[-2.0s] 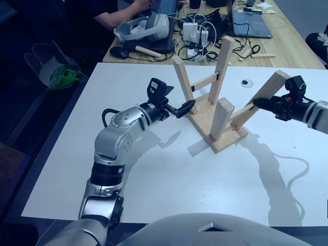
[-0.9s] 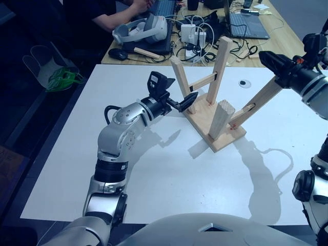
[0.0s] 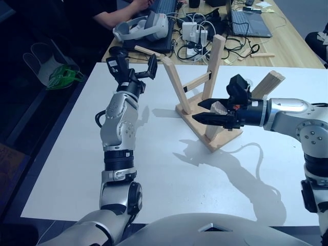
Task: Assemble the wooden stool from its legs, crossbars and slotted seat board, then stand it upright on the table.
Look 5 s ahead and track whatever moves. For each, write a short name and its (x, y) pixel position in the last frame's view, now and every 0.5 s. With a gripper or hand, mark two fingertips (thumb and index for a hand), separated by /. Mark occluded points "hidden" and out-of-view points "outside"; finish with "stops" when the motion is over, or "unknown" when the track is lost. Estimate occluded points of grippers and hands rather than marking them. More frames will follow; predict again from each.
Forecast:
wooden stool: (218, 99) (218, 98) (218, 98) (219, 97) (219, 96) (220, 94) (224, 92) (225, 92) (225, 92) (228, 91) (230, 91)
left gripper: (121, 53)/(155, 54) (122, 56)/(153, 54) (121, 60)/(149, 55) (116, 69)/(139, 57) (112, 79)/(129, 58) (108, 83)/(122, 56) (116, 80)/(139, 66) (135, 98)/(162, 98) (160, 113)/(179, 117) (178, 120)/(185, 123) (185, 124)/(188, 126)
right gripper: (192, 117)/(197, 104) (199, 55)/(206, 47) (203, 12)/(211, 6) (196, 44)/(203, 33) (189, 77)/(196, 61) (196, 94)/(203, 75) (215, 71)/(231, 52) (269, 68)/(288, 44) (270, 120)/(291, 108) (254, 132)/(263, 128) (251, 128)/(253, 126)
hand on the left: (150, 5)/(154, 1) (149, 4)/(154, 1) (149, 4)/(153, 1) (149, 4)/(153, 1) (149, 4)/(154, 1) (149, 4)/(154, 1) (149, 4)/(154, 1) (149, 4)/(154, 1) (149, 4)/(154, 1) (147, 4)/(151, 1) (143, 6)/(147, 2)

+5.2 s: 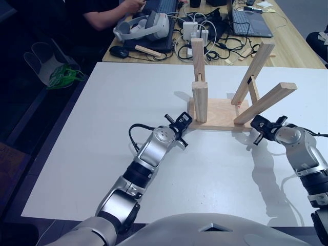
wooden stool: (230, 91) (228, 93) (227, 96) (226, 99) (226, 97) (224, 95) (223, 93) (219, 89) (217, 89) (217, 89) (176, 95)
left gripper: (186, 124)/(188, 126) (184, 123)/(187, 125) (182, 126)/(184, 128) (181, 130)/(182, 131) (180, 129)/(181, 131) (178, 126)/(179, 127) (177, 124)/(178, 125) (176, 118)/(177, 119) (175, 113)/(176, 115) (175, 112)/(176, 114) (205, 112)/(206, 113)
right gripper: (251, 127)/(253, 125) (251, 128)/(253, 126) (251, 131)/(252, 129) (251, 134)/(252, 133) (253, 134)/(253, 132) (253, 132)/(253, 130) (255, 129)/(255, 127) (256, 122)/(256, 120) (257, 118)/(257, 116) (257, 117)/(258, 115) (228, 117)/(229, 115)
hand on the left: (140, 7)/(145, 3) (140, 11)/(145, 9) (140, 13)/(145, 11) (140, 15)/(146, 13) stops

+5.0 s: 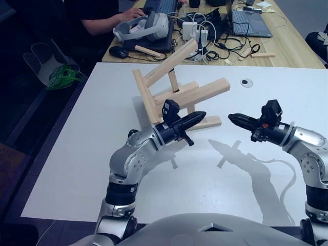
wooden stool: (176, 95) (176, 100) (188, 103) (201, 97) (214, 92) (211, 88) (209, 85) (210, 85) (210, 85) (211, 87) (213, 96)
left gripper: (205, 112)/(206, 113) (171, 60)/(173, 63) (151, 99)/(153, 100) (185, 107)/(187, 109) (220, 116)/(221, 117) (229, 87)/(230, 88) (226, 74)/(227, 75) (205, 85)/(206, 87) (183, 97)/(185, 99) (171, 106)/(172, 107) (171, 116)/(173, 117)
right gripper: (228, 117)/(229, 115) (243, 122)/(244, 121) (247, 121)/(247, 119) (250, 130)/(250, 128) (253, 139)/(254, 137) (249, 138)/(250, 136) (246, 133)/(247, 131) (244, 123)/(245, 122) (243, 114)/(243, 112) (242, 112)/(243, 110) (245, 122)/(246, 120)

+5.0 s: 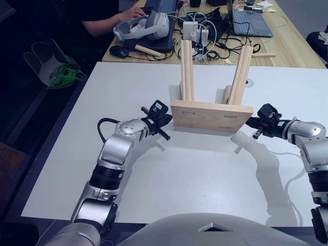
wooden stool: (213, 96) (211, 101) (211, 101) (211, 101) (212, 101) (213, 101) (213, 101) (214, 101) (215, 101) (217, 102) (221, 100)
left gripper: (171, 116)/(173, 117) (169, 122)/(171, 124) (171, 129)/(172, 131) (169, 129)/(171, 131) (170, 129)/(171, 130) (172, 129)/(173, 130) (172, 129)/(174, 130) (173, 129)/(175, 130) (174, 129)/(176, 131) (176, 130)/(177, 132) (177, 128)/(178, 130)
right gripper: (245, 122)/(246, 120) (245, 127)/(246, 125) (244, 132)/(245, 131) (242, 135)/(243, 133) (242, 135)/(243, 134) (242, 136)/(243, 134) (241, 136)/(242, 134) (241, 136)/(242, 134) (242, 136)/(243, 134) (245, 137)/(245, 135) (247, 137)/(247, 135)
hand on the right: outside outside outside outside outside outside outside outside outside (108, 3)/(109, 8) (114, 10)/(113, 14)

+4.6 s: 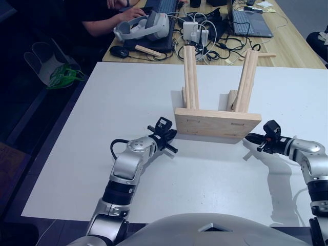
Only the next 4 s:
wooden stool: (218, 102) (221, 99) (222, 94) (224, 85) (222, 79) (224, 74) (220, 72) (218, 69) (217, 65)
left gripper: (176, 130)/(177, 132) (177, 128)/(178, 129) (177, 120)/(178, 122) (176, 111)/(177, 112) (175, 101)/(176, 103) (177, 93)/(178, 96) (176, 94)/(177, 96) (174, 90)/(175, 92) (174, 81)/(175, 84)
right gripper: (245, 137)/(245, 135) (247, 137)/(248, 135) (251, 129)/(251, 127) (253, 122)/(253, 120) (256, 112)/(257, 110) (258, 107)/(259, 105) (262, 98)/(263, 96) (264, 91)/(265, 89) (268, 83)/(269, 80)
hand on the right: (108, 3)/(109, 8) (116, 12)/(114, 16) (116, 12)/(114, 16) (118, 12)/(116, 15) (114, 12)/(112, 16) (96, 11)/(96, 19) (97, 12)/(97, 19) stops

